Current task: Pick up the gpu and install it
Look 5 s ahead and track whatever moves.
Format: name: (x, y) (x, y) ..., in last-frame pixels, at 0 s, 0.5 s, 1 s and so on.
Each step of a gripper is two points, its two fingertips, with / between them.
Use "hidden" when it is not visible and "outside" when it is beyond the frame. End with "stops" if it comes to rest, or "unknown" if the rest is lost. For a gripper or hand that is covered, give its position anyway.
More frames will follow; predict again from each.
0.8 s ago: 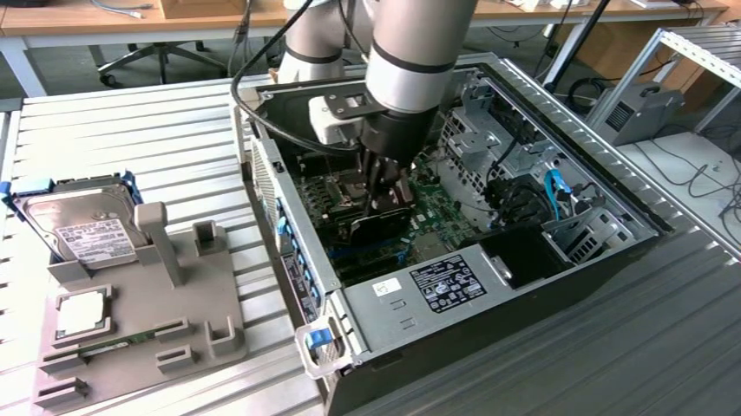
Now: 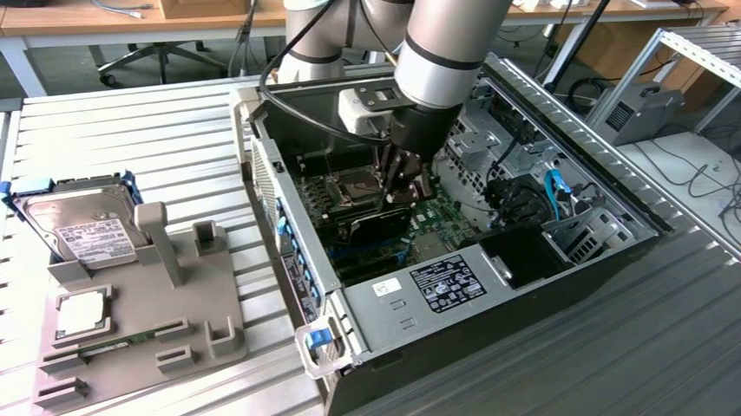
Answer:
gripper: (385, 205)/(386, 205) (386, 205)/(386, 205) (385, 205)/(386, 205) (374, 209)/(374, 209) (357, 214)/(357, 215) (351, 216)/(351, 216) (348, 218)/(348, 218) (346, 220)/(346, 220) stops

